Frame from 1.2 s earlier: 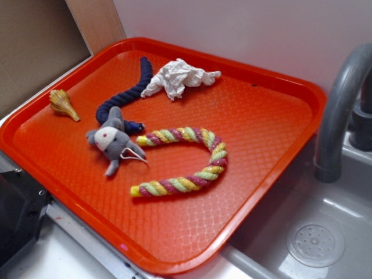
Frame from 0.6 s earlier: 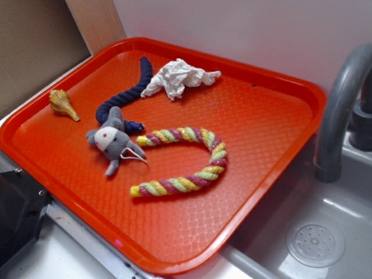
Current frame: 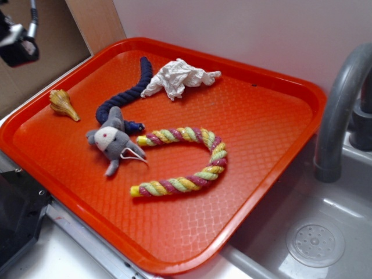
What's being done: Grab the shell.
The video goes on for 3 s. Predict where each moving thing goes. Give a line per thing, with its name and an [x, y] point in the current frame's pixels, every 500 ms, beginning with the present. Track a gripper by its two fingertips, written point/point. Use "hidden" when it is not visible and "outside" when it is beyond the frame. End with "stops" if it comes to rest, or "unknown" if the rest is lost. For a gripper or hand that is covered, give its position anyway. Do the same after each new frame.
tan spiral seashell: [63, 104] [63, 104] [63, 104] [65, 103] [68, 103] [72, 96] [75, 88]
robot's right gripper: outside/[28, 46] [16, 80]/[59, 63] [33, 86]/[75, 73] [47, 82]/[85, 72] [66, 83]/[89, 78] [69, 74]/[87, 71] [78, 39]/[95, 35]

